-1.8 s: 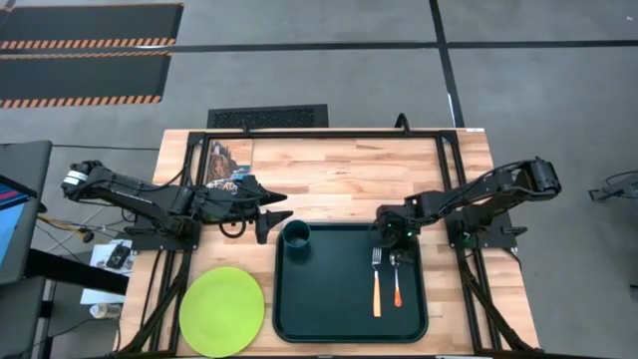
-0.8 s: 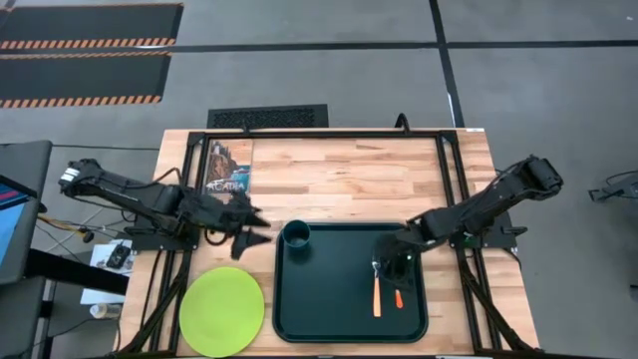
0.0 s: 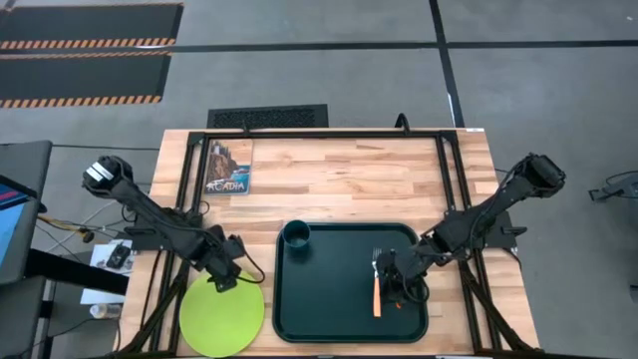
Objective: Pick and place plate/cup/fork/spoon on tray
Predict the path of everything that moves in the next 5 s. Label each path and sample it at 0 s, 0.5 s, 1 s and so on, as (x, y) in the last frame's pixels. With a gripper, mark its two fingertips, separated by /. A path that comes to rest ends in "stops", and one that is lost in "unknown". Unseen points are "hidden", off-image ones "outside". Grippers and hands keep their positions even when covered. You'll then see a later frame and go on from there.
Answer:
lime green plate: (222, 311) (222, 311) (225, 311) (229, 311) (231, 312) (229, 315) (228, 314) (228, 314) (231, 309) (245, 309) (260, 302)
robot's left gripper: (228, 253)/(233, 272) (223, 259)/(228, 277) (221, 265)/(222, 270) (221, 270)/(221, 270) (227, 269)/(227, 269) (218, 266)/(222, 277) (215, 266)/(220, 276) (214, 271)/(219, 278) (216, 273)/(218, 275) (223, 276)/(223, 276) (230, 277)/(230, 277)
robot's right gripper: (383, 306)/(381, 298) (380, 303)/(378, 295) (377, 300)/(376, 292) (375, 298)/(374, 289) (374, 296)/(373, 287) (373, 294)/(372, 286) (375, 297)/(374, 288) (375, 298)/(375, 289) (375, 298)/(375, 289) (374, 295)/(374, 286) (372, 292)/(372, 284)

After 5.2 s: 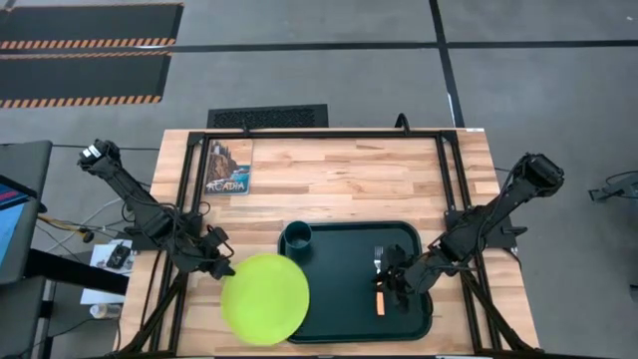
lime green plate: (265, 299) (276, 300) (292, 301) (305, 297) (316, 296) (324, 294) (325, 290) (323, 294) stops
robot's left gripper: (234, 274)/(234, 274) (242, 278)/(242, 278) (260, 280)/(260, 280) (268, 280)/(268, 280) (280, 285)/(280, 285) (288, 285)/(288, 285) (287, 283)/(287, 283) (286, 286)/(286, 286) (285, 284)/(287, 284) stops

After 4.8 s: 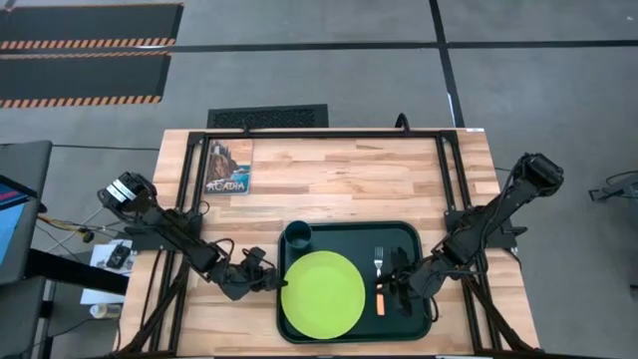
robot's left gripper: (283, 283)/(287, 283) (281, 283)/(286, 284) (278, 277)/(282, 279) (274, 270)/(279, 273) (274, 268)/(279, 271) (274, 266)/(279, 269) (277, 254)/(281, 258) (276, 236)/(278, 238) (282, 240)/(283, 240) (289, 235)/(289, 235) (291, 230)/(291, 230)
robot's right gripper: (374, 294)/(374, 285) (373, 293)/(373, 284) (363, 304)/(363, 295) (352, 294)/(353, 286) (347, 276)/(349, 268) (340, 265)/(343, 258) (340, 277)/(341, 269) (343, 284)/(343, 275) stops

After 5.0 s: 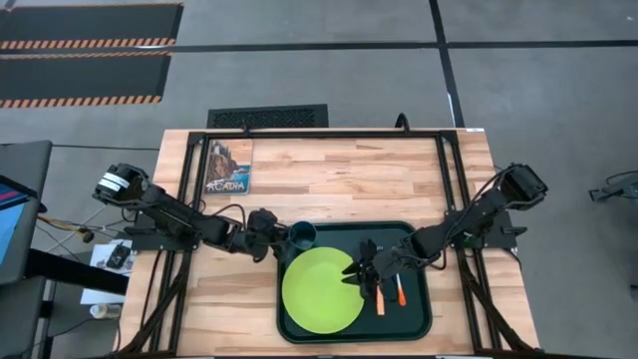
robot's left gripper: (291, 230)/(291, 230) (283, 222)/(283, 222) (228, 185)/(228, 185) (231, 192)/(231, 192) (248, 209)/(248, 209) stops
robot's right gripper: (342, 283)/(343, 275) (360, 265)/(357, 255) (409, 222)/(405, 211) (413, 209)/(410, 200) (408, 212)/(405, 203) (401, 219)/(399, 210) stops

